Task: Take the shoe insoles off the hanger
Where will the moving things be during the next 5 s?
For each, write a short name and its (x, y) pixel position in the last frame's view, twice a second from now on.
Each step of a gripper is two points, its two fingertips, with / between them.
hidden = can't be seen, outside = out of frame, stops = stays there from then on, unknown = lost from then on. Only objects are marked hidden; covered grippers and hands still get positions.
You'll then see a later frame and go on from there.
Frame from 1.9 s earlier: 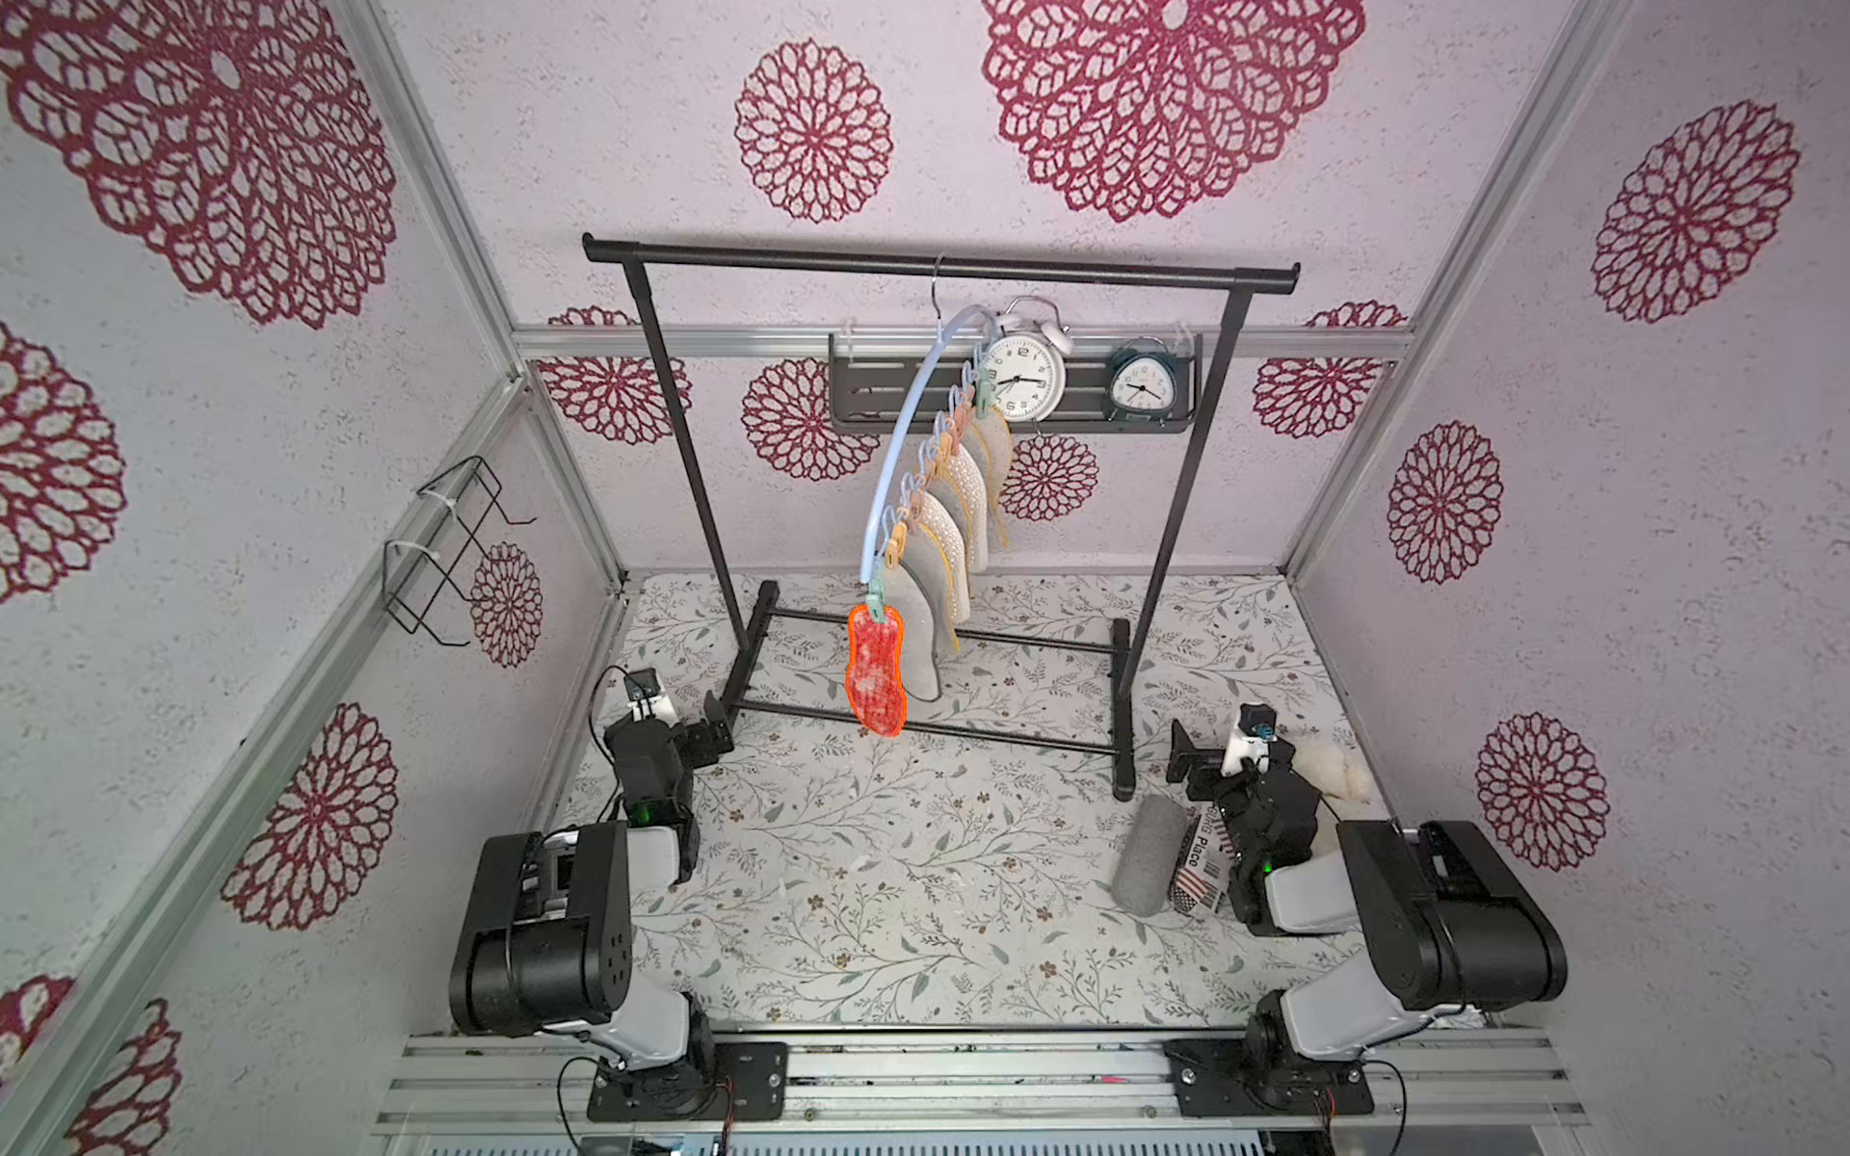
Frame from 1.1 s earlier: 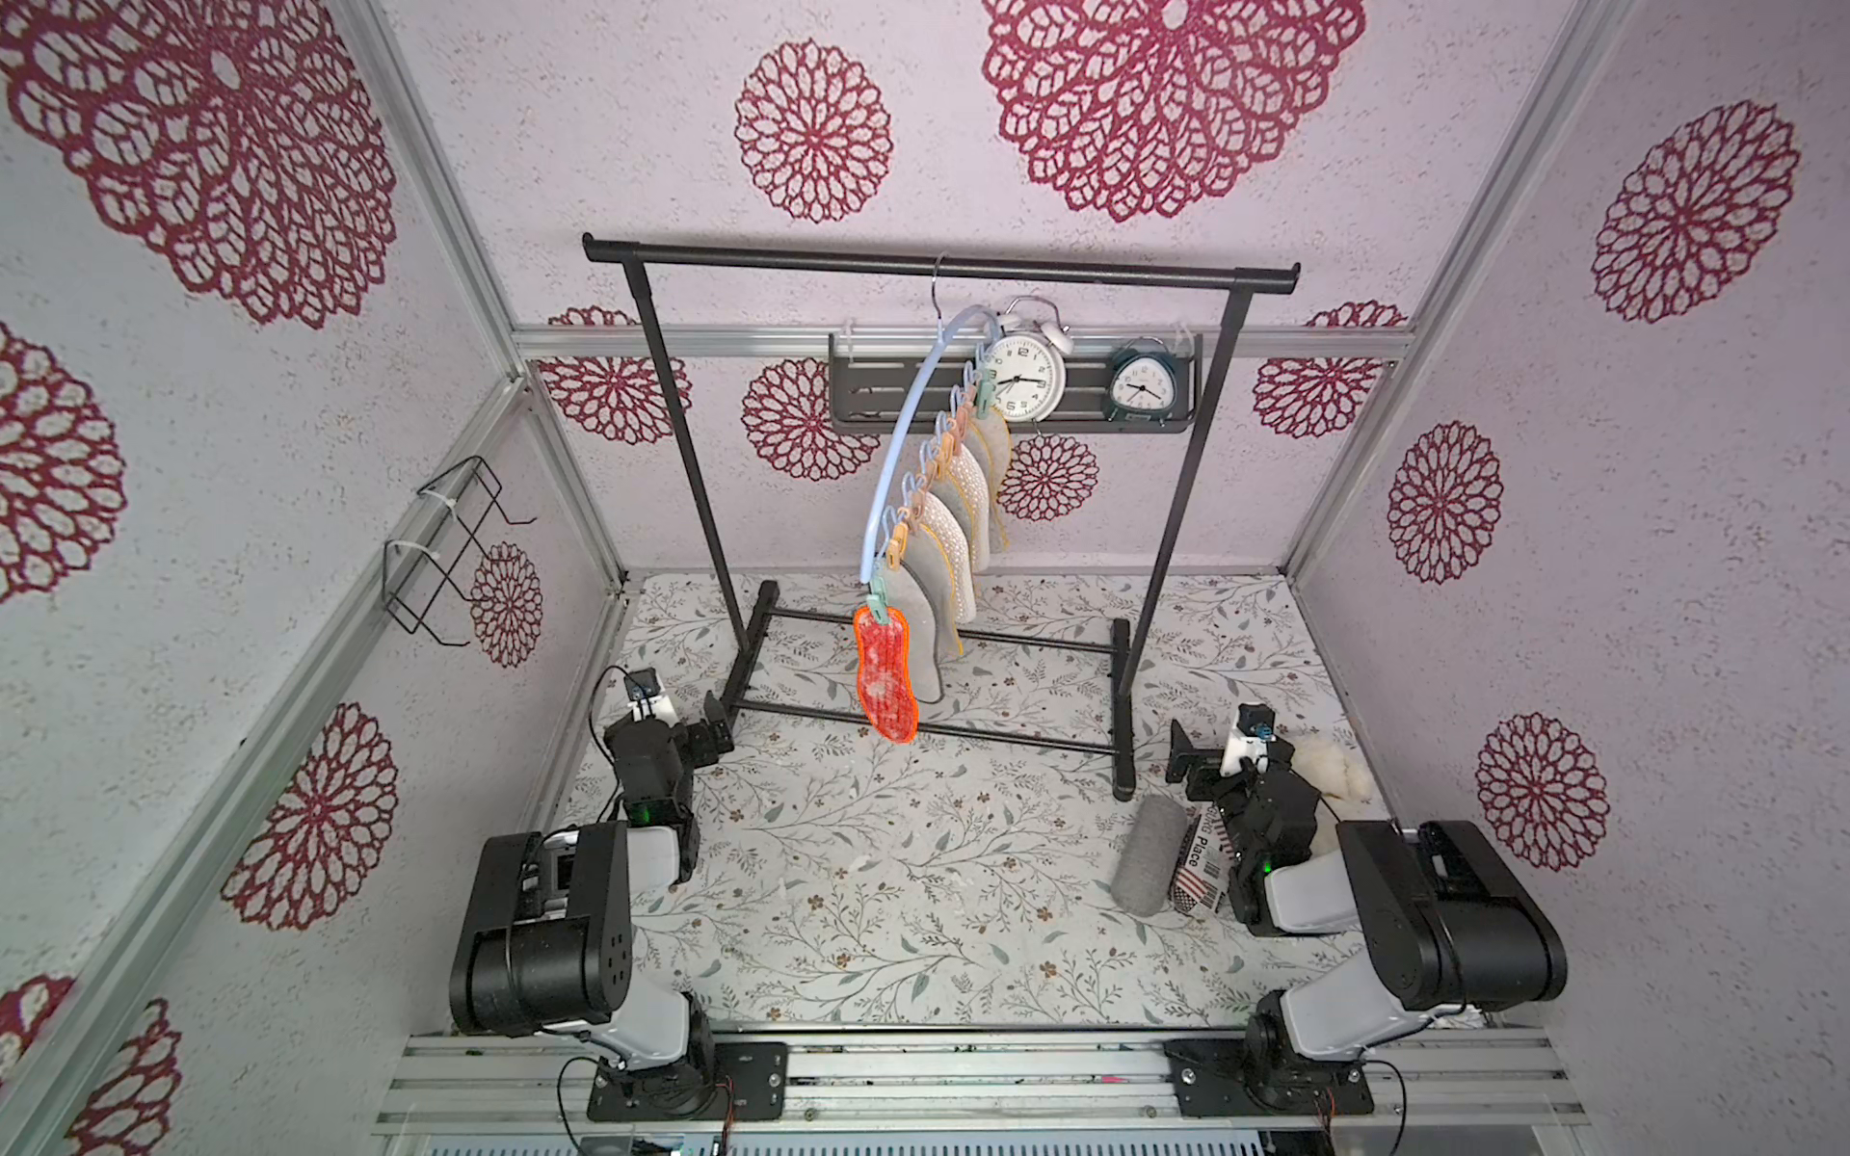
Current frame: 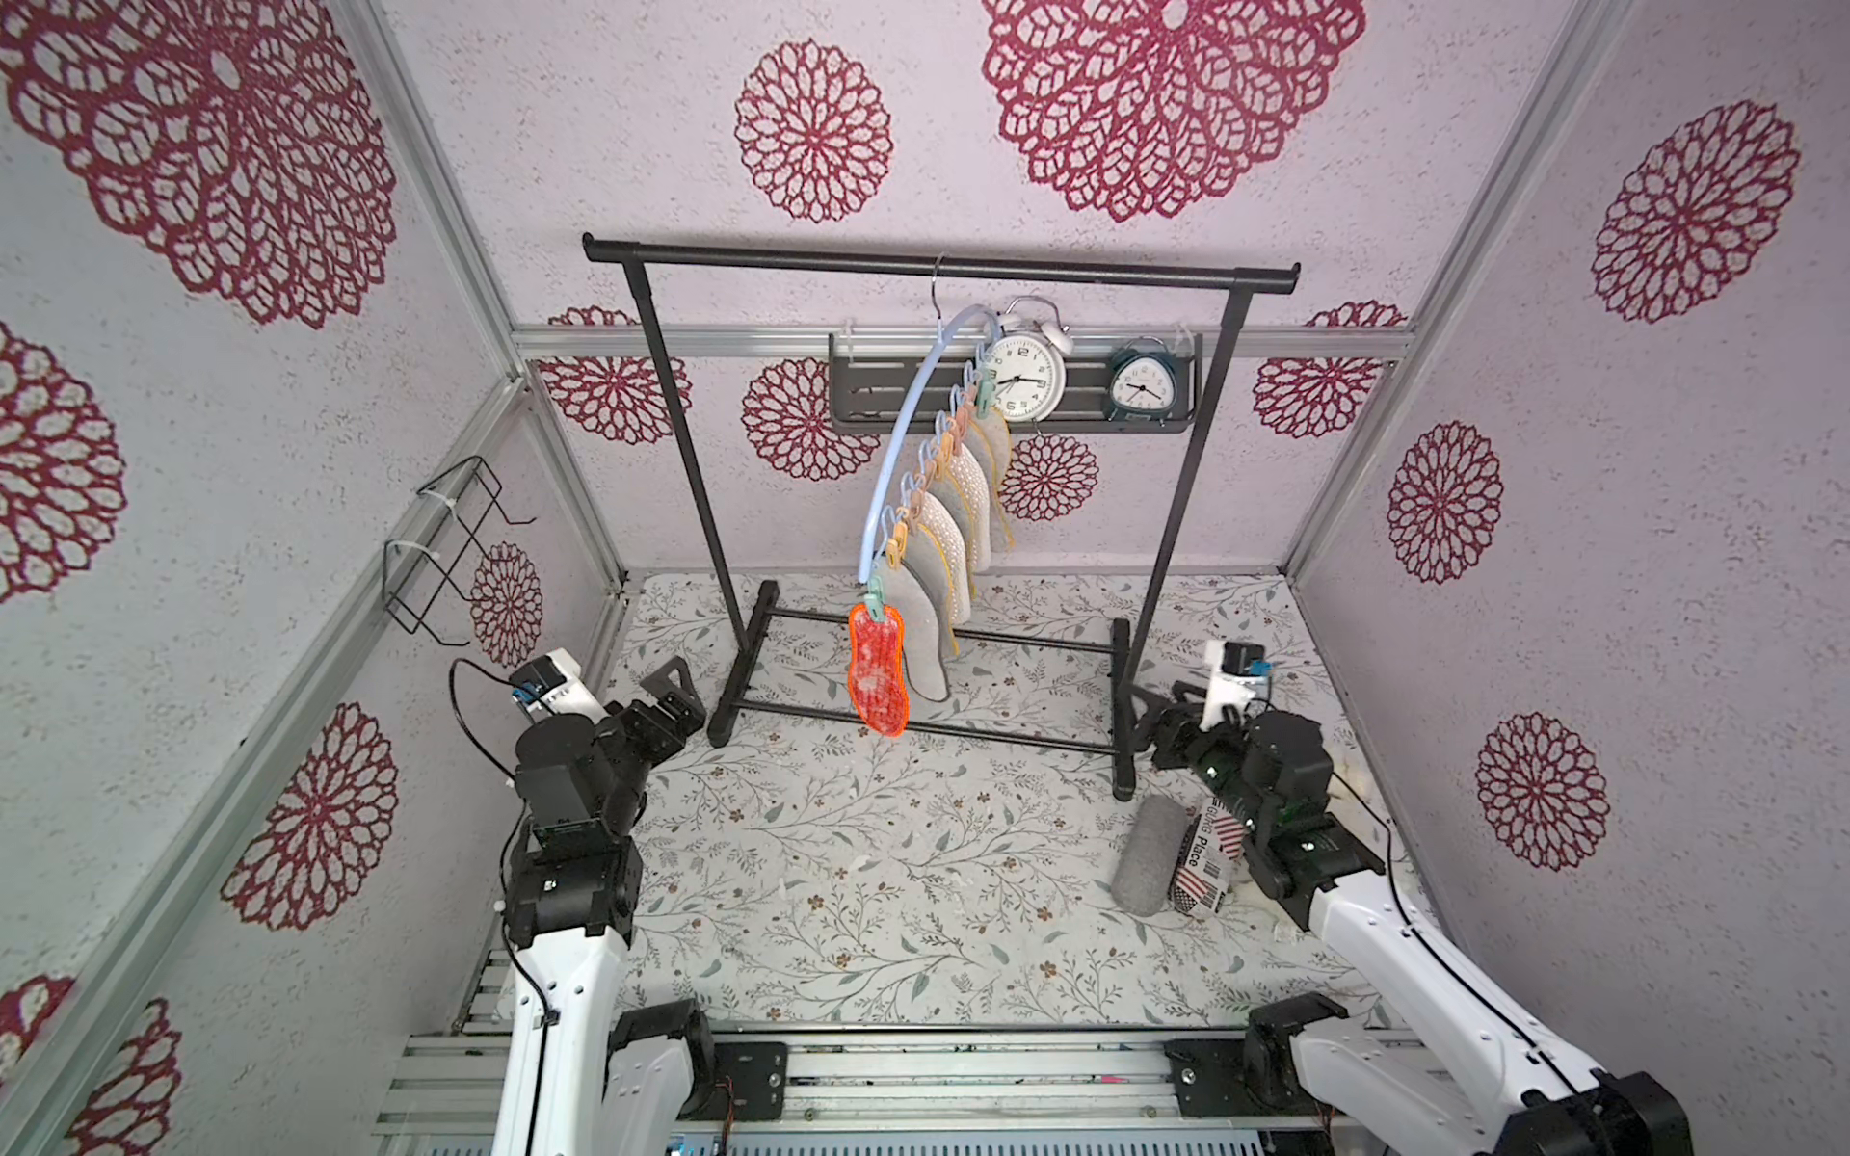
red-orange insole: (876, 668) (884, 670) (871, 665) (878, 667) (893, 692) (910, 719) (917, 729) (919, 731) (938, 798) (787, 836) (705, 851)
robot's left gripper: (622, 707)/(683, 664) (680, 791)/(738, 748) (681, 790)/(739, 748) (694, 782)/(747, 747) (737, 692)/(791, 700) (871, 579)/(903, 623) (922, 601)/(934, 634) (930, 613)/(932, 618) (923, 600)/(928, 606) stops
robot's right gripper: (1119, 690)/(1169, 689) (948, 708)/(975, 685) (887, 679)/(908, 648) (876, 679)/(883, 668) (887, 712)/(888, 710) (906, 739)/(906, 736) (911, 747)/(912, 744) (914, 747)/(914, 745) (945, 820)/(946, 818) (773, 838)/(774, 837) (670, 848)/(672, 848)

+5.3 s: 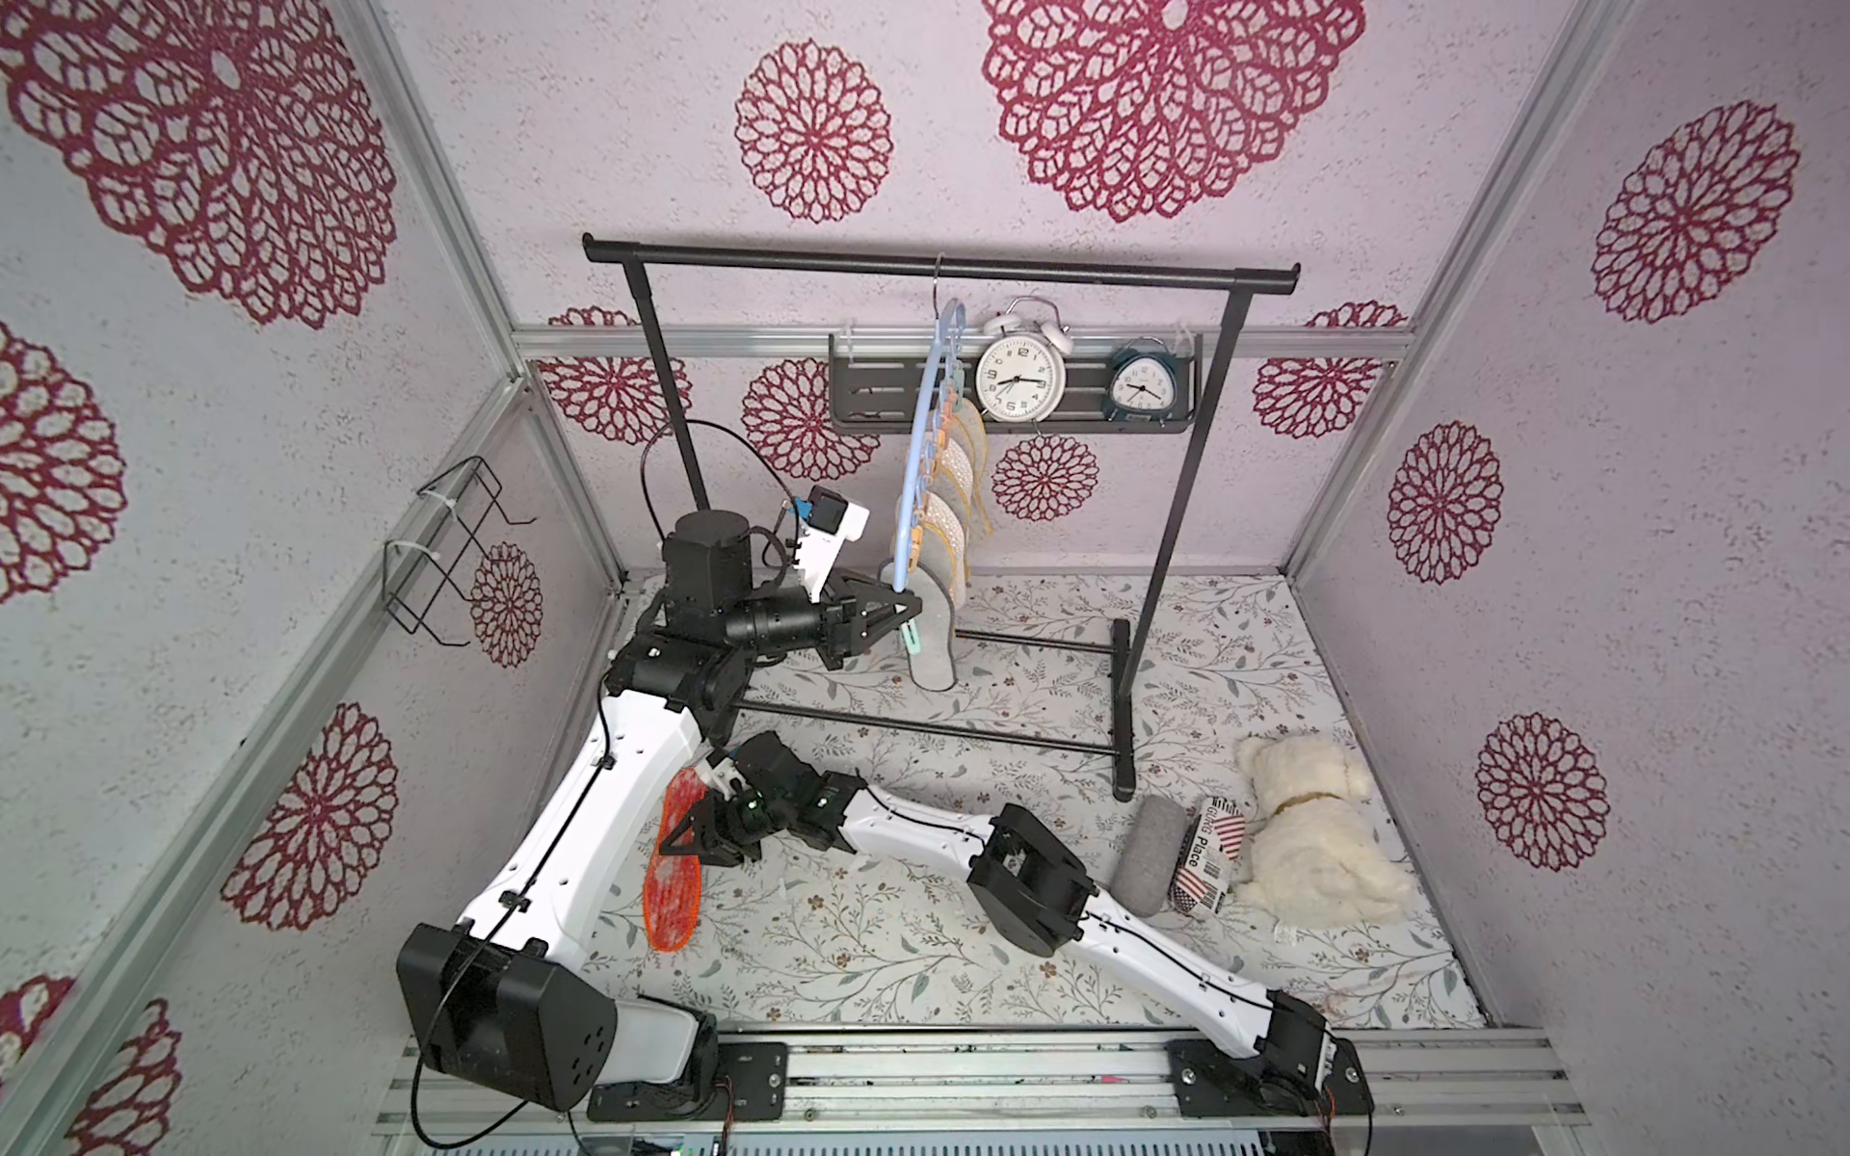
grey and navy insole: (928, 621) (928, 627) (927, 623) (928, 622) (925, 620) (908, 624) (891, 627) (865, 651) (851, 610) (845, 595) (848, 592)
beige and yellow insole: (936, 584) (939, 584) (938, 584) (938, 584) (935, 586) (926, 589) (917, 592) (894, 617) (882, 591) (880, 578) (884, 573)
light blue clip hanger: (931, 448) (931, 448) (931, 448) (931, 448) (925, 451) (914, 456) (903, 462) (907, 443) (905, 431) stops
robot's left gripper: (913, 600)/(918, 605) (914, 600)/(919, 606) (916, 601)/(921, 606) (917, 600)/(922, 605) (917, 599)/(922, 605) (917, 598)/(922, 603) (867, 651)/(912, 680) (733, 772)/(804, 793) (704, 788)/(783, 802) stops
robot's right gripper: (661, 851)/(678, 859) (699, 843)/(733, 838) (692, 852)/(714, 847) (774, 869)/(796, 856) (958, 895)/(974, 874) (1087, 866)/(1108, 845) (1075, 880)/(1099, 856) (1060, 892)/(1085, 867) (1011, 864)/(1036, 835) (848, 676)/(876, 648) (811, 615)/(845, 589)

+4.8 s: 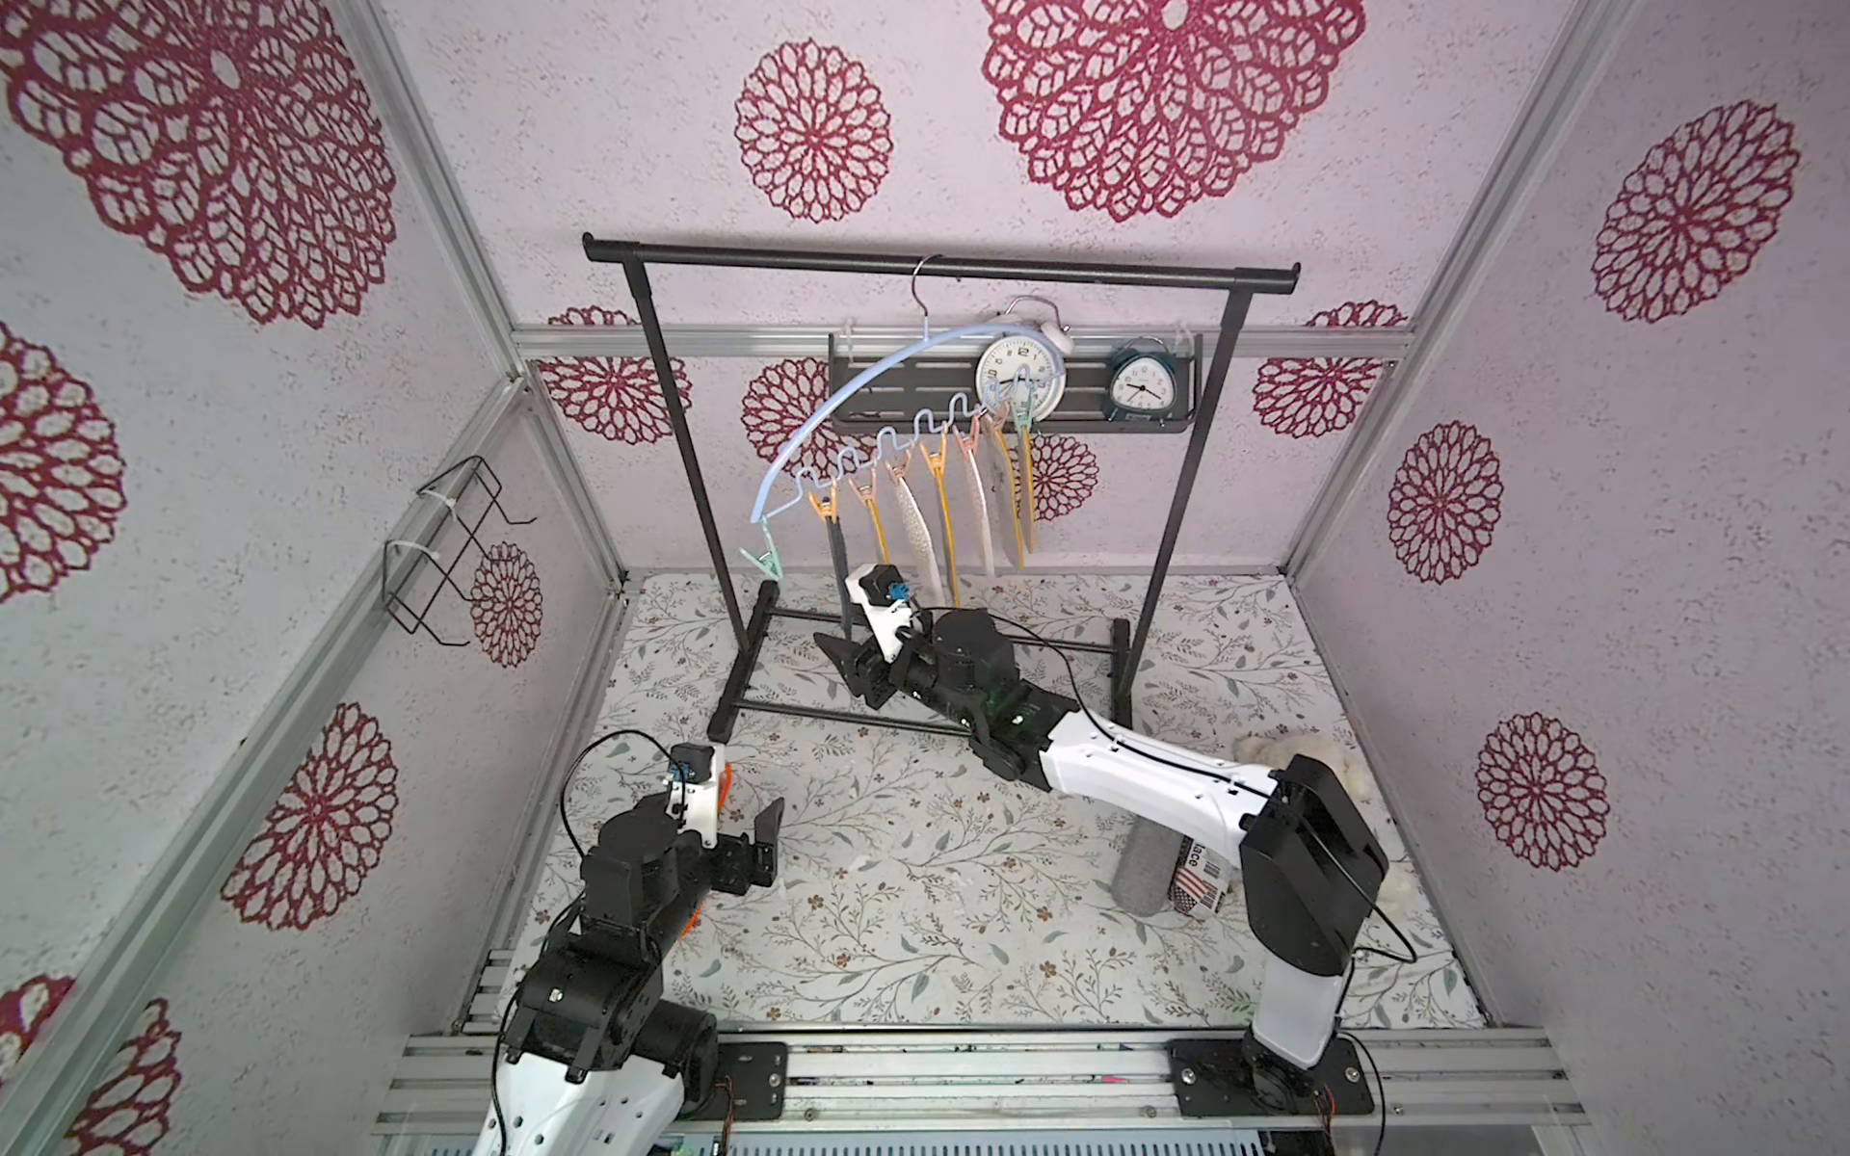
grey and navy insole: (841, 587) (861, 601) (830, 610) (856, 598) (856, 601) (881, 632) (914, 661) (916, 673) (911, 673) (908, 676) (915, 695)
beige and yellow insole: (879, 569) (893, 581) (870, 578) (882, 572) (882, 575) (905, 585) (925, 587) (908, 590) (936, 590) (914, 587) (916, 583)
light blue clip hanger: (896, 428) (899, 431) (893, 425) (899, 431) (896, 431) (913, 439) (927, 457) (919, 460) stops
robot's left gripper: (703, 790)/(783, 804) (703, 790)/(783, 804) (704, 790)/(784, 805) (704, 790)/(784, 805) (704, 790)/(784, 805) (732, 771)/(805, 793) (788, 634)/(835, 658) (876, 523)/(901, 568) (916, 535)/(928, 567) (930, 535)/(936, 553) (929, 530)/(934, 539)
robot's right gripper: (817, 636)/(849, 608) (821, 610)/(853, 588) (847, 638)/(874, 609) (826, 593)/(855, 569) (847, 619)/(868, 605) (871, 645)/(873, 643) (897, 677)/(898, 674) (900, 687)/(900, 685) (893, 693)/(894, 691) (891, 698)/(892, 695) (897, 711)/(897, 709)

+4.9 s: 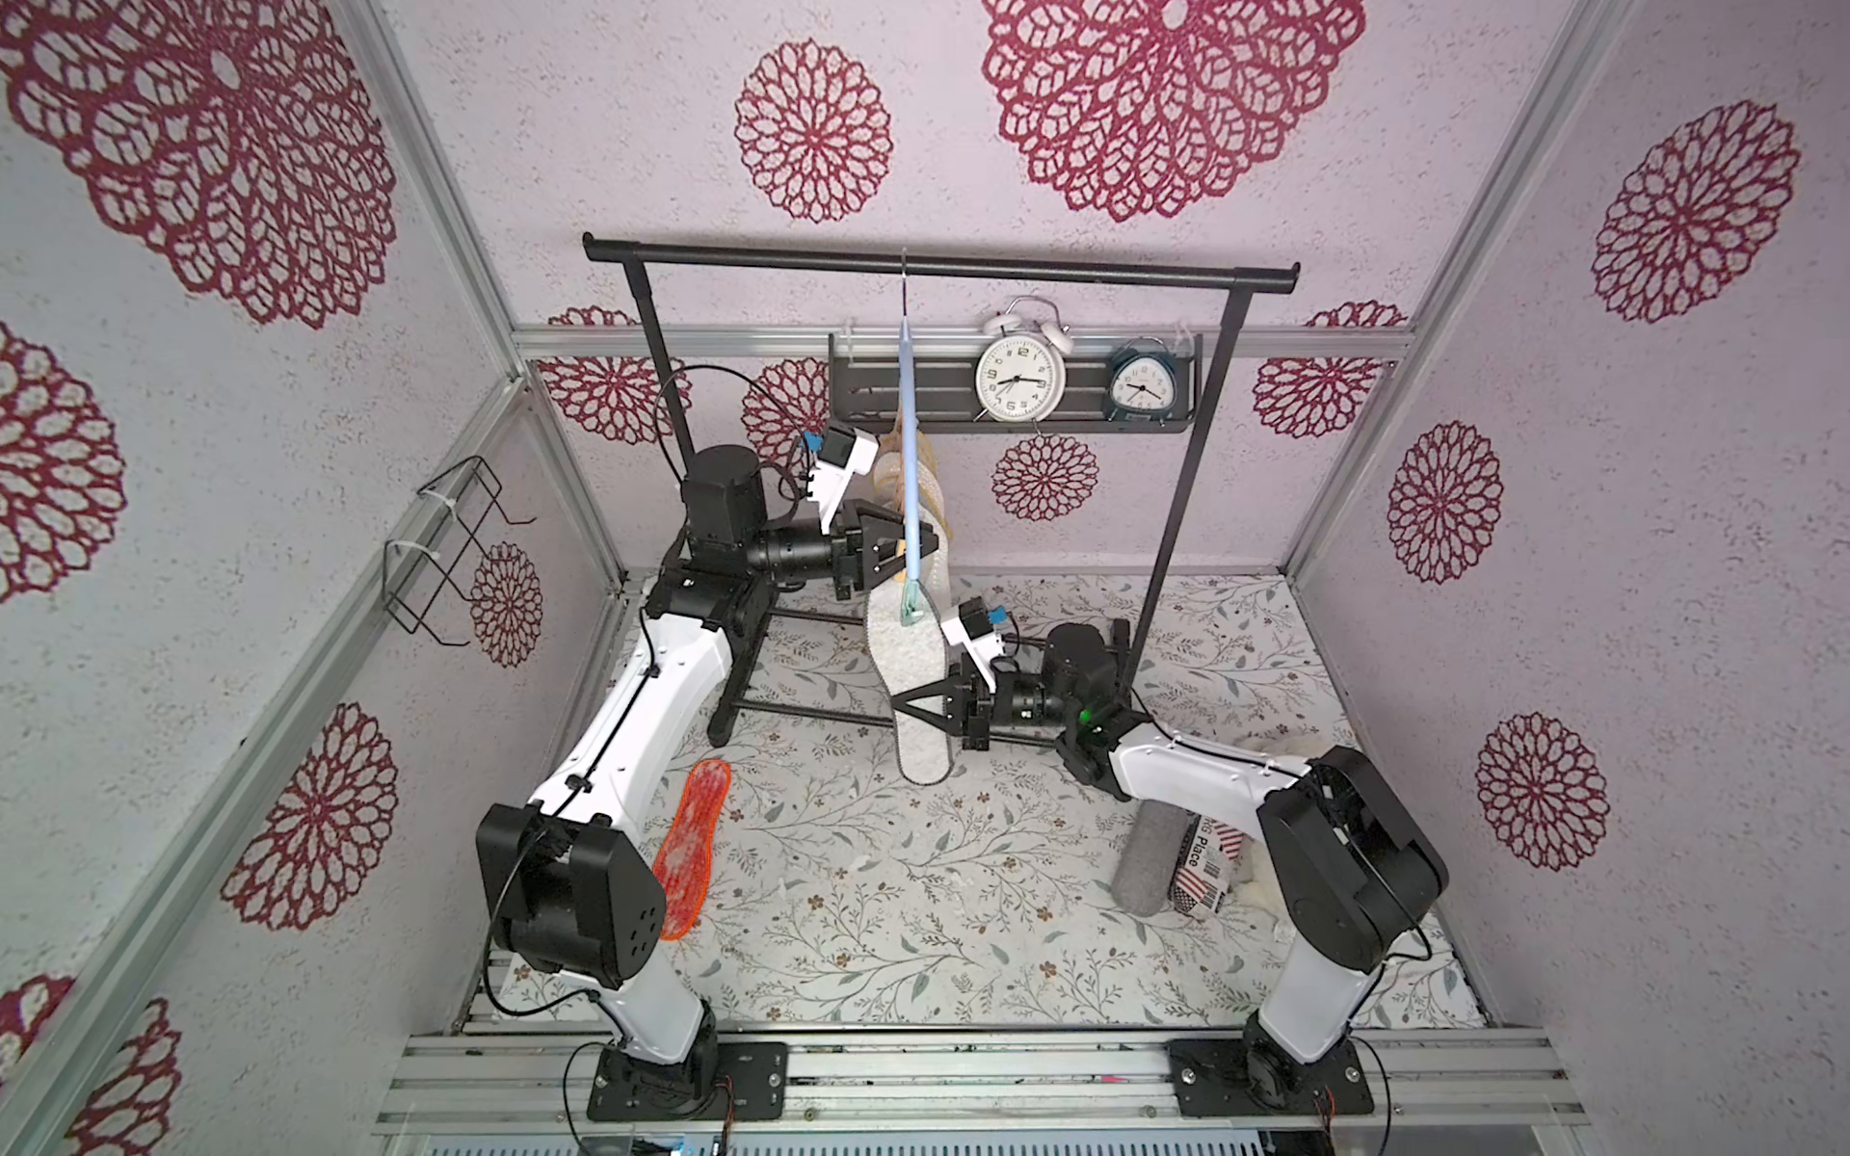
grey and navy insole: (908, 679) (945, 757) (832, 812) (866, 816) (879, 803) (832, 823) (804, 839) (801, 841) (782, 848) (748, 852) (740, 853)
robot's right gripper: (894, 702)/(894, 700) (928, 778)/(929, 777) (818, 822)/(820, 822) (832, 820)/(836, 820) (871, 799)/(882, 797) (831, 829)/(853, 820) (786, 841)/(821, 823) (815, 851)/(839, 843) (800, 857)/(815, 856) (751, 862)/(765, 862) (829, 859)/(842, 856)

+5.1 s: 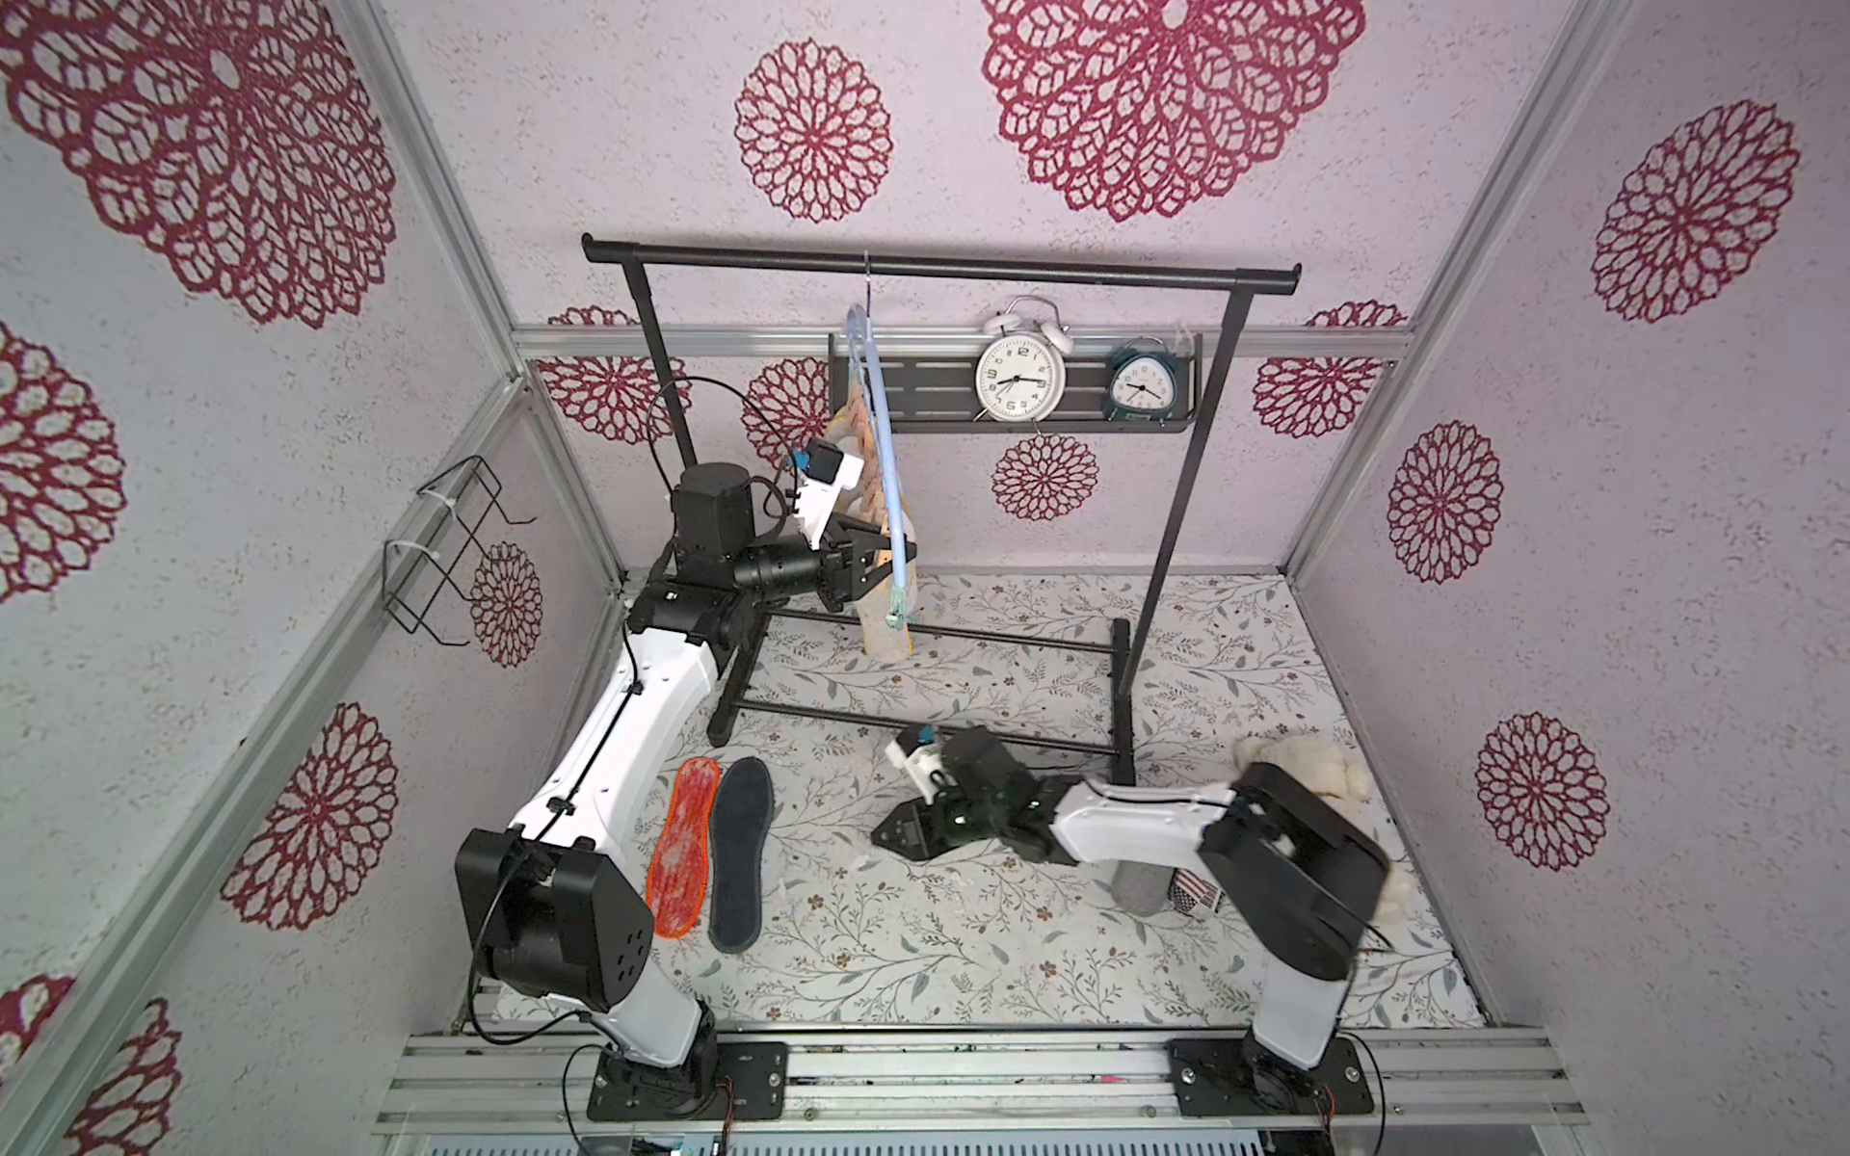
beige and yellow insole: (882, 592) (885, 588) (887, 584) (900, 580) (912, 577) (923, 581) (920, 575) (908, 575) (901, 591) (899, 605) (901, 613)
robot's left gripper: (906, 542)/(914, 551) (901, 545)/(910, 554) (888, 556)/(914, 580) (824, 692)/(870, 722) (720, 782)/(796, 795) (724, 785)/(797, 798) (732, 786)/(803, 800) (737, 786)/(807, 801) (740, 787)/(809, 803) (782, 637)/(843, 665) (851, 502)/(883, 528)
robot's right gripper: (873, 842)/(886, 837) (1060, 847)/(1073, 837) (1102, 825)/(1118, 817) (1096, 829)/(1114, 820) (1086, 839)/(1103, 829) (1040, 806)/(1059, 793) (951, 643)/(974, 620) (897, 581)/(916, 553) (874, 591)/(875, 589) (873, 605)/(873, 603) (876, 617)/(876, 615)

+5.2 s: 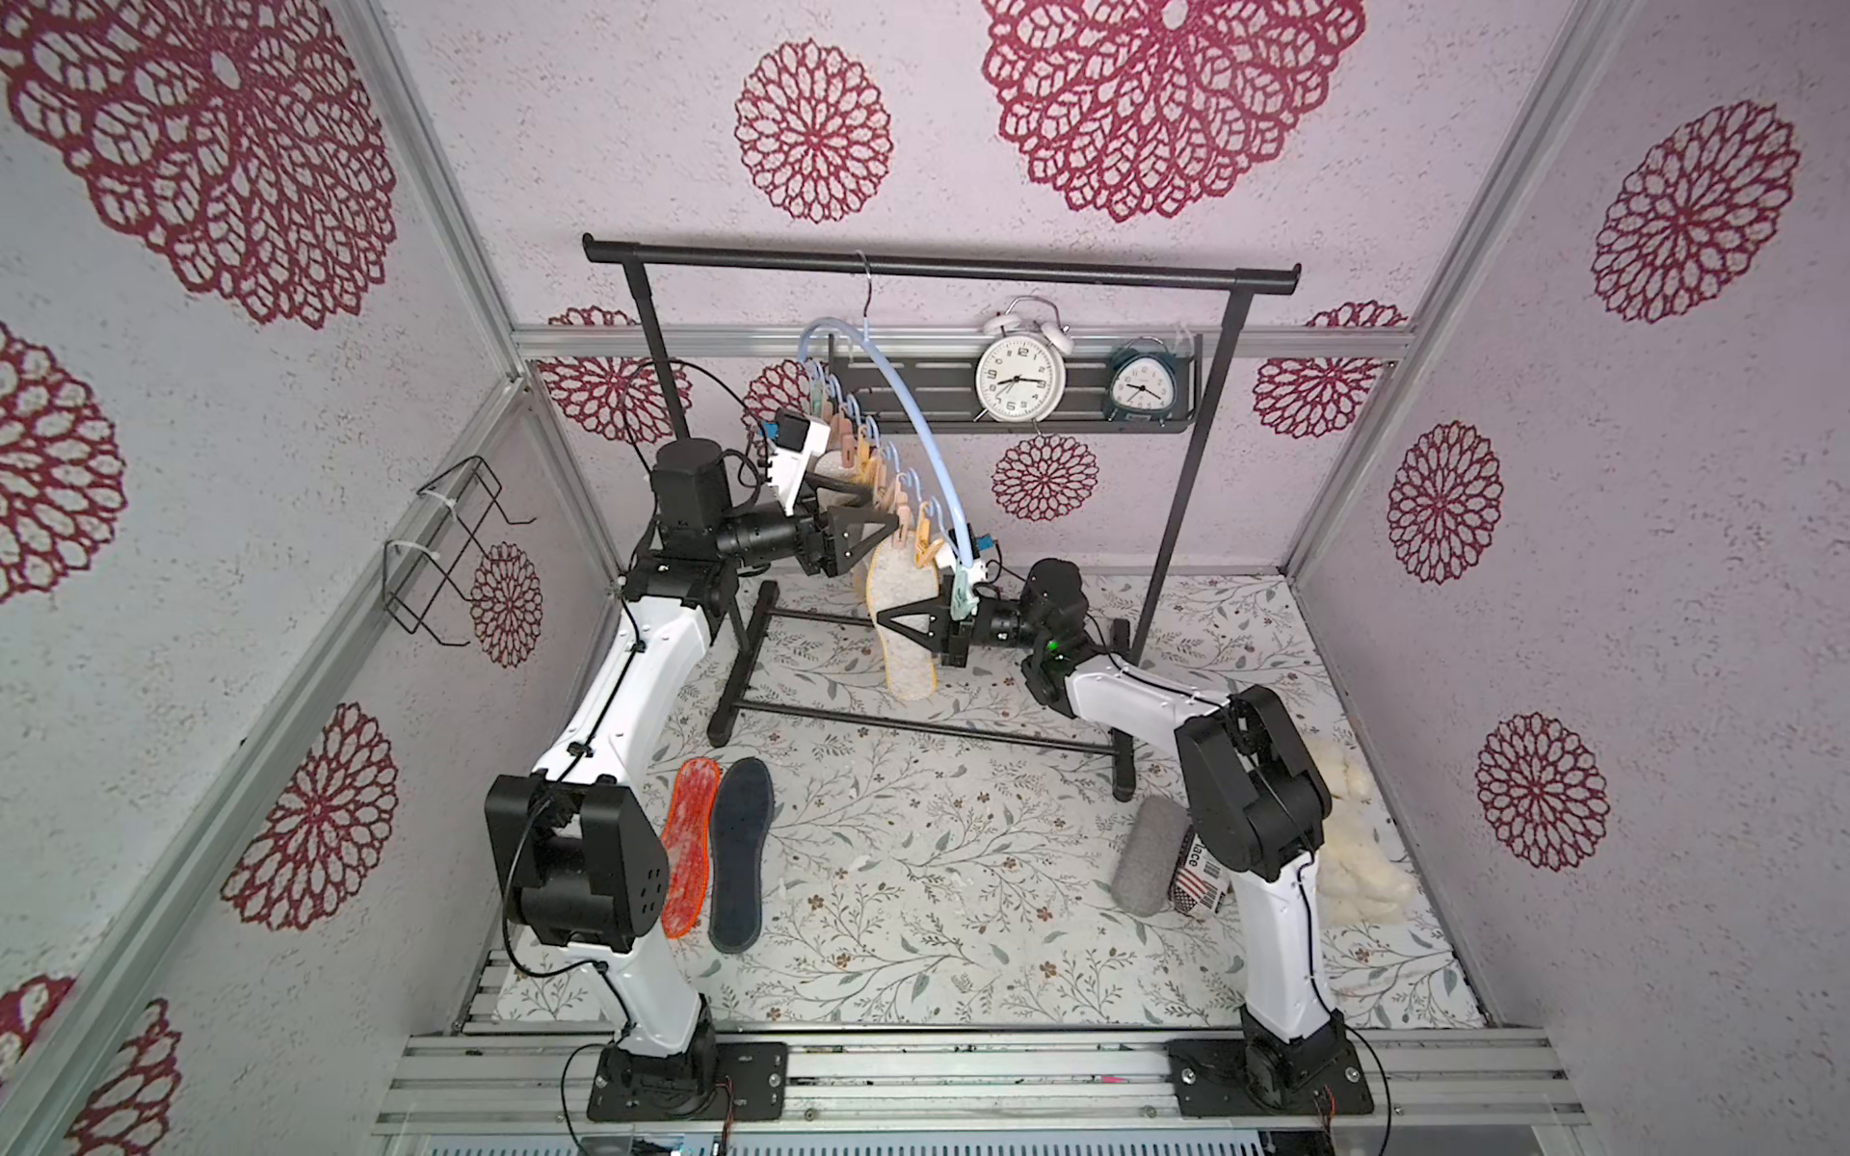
beige and yellow insole: (902, 616) (902, 616) (904, 619) (933, 665) (930, 749) (896, 841) (849, 847) (845, 847) (832, 850) (817, 852) (801, 855)
robot's left gripper: (872, 494)/(897, 522) (899, 490)/(913, 513) (915, 498)/(919, 506) (909, 485)/(915, 492) (902, 486)/(909, 493) (897, 487)/(905, 494) (890, 487)/(898, 494) stops
robot's right gripper: (879, 617)/(879, 615) (877, 616)/(877, 614) (877, 617)/(877, 615) (908, 663)/(910, 663) (956, 784)/(959, 783) (877, 834)/(900, 827) (808, 850)/(843, 833) (890, 845)/(910, 843) (829, 863)/(841, 862) (792, 871)/(805, 870) (892, 820)/(906, 817)

